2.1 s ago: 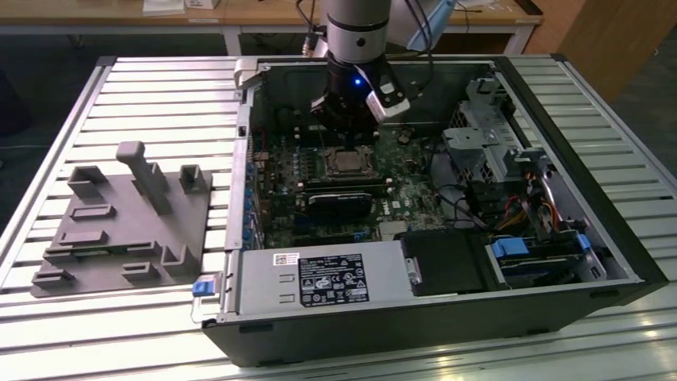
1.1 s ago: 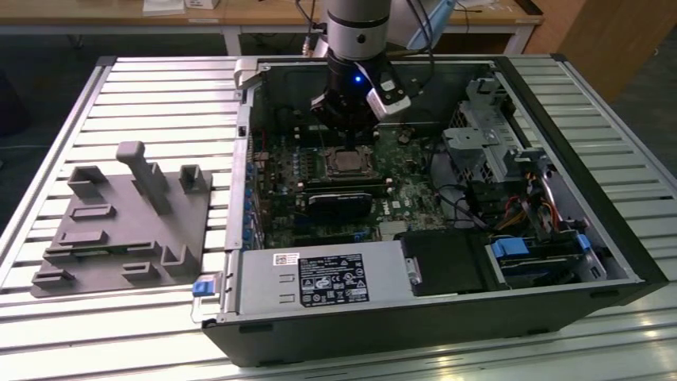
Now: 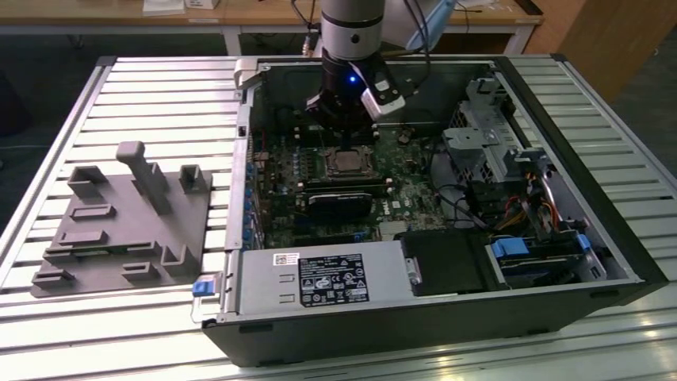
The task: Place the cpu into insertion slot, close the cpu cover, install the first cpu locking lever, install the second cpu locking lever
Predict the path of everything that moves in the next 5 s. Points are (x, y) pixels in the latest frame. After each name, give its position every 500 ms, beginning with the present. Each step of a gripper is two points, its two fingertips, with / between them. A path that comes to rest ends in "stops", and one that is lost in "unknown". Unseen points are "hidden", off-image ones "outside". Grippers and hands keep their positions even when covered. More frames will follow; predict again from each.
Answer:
gripper: (347, 152)/(347, 152) (342, 152)/(342, 152) (337, 152)/(336, 152) (332, 153)/(331, 153) (327, 153)/(327, 153) (326, 153)/(326, 153) (326, 150)/(326, 150) (326, 148)/(326, 148) stops

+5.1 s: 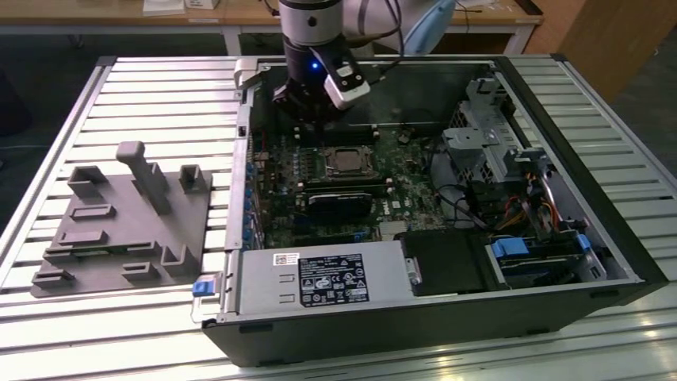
metal CPU locking lever: (318, 134) (318, 134) (318, 134) (318, 134) (318, 134) (319, 134) (319, 134) (320, 134) (323, 134) (330, 136) (336, 138)
gripper: (322, 145)/(322, 145) (319, 145)/(319, 145) (316, 144)/(316, 144) (313, 138)/(313, 138) (312, 132)/(311, 132) (311, 128)/(310, 128) (311, 129)/(311, 129) (314, 130)/(314, 130) (319, 129)/(318, 130) (323, 129)/(322, 129) (328, 129)/(328, 129)

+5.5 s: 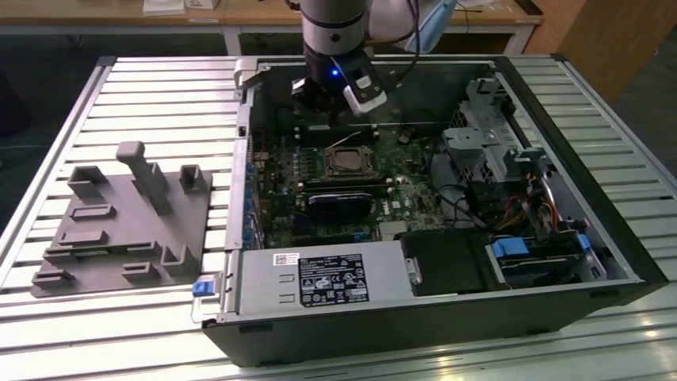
gripper: (335, 129)/(334, 129) (340, 128)/(340, 129) (341, 128)/(340, 128) (342, 129)/(342, 129) (345, 131)/(345, 131) (348, 134)/(347, 134) (349, 136)/(349, 136) (351, 137)/(351, 137) stops

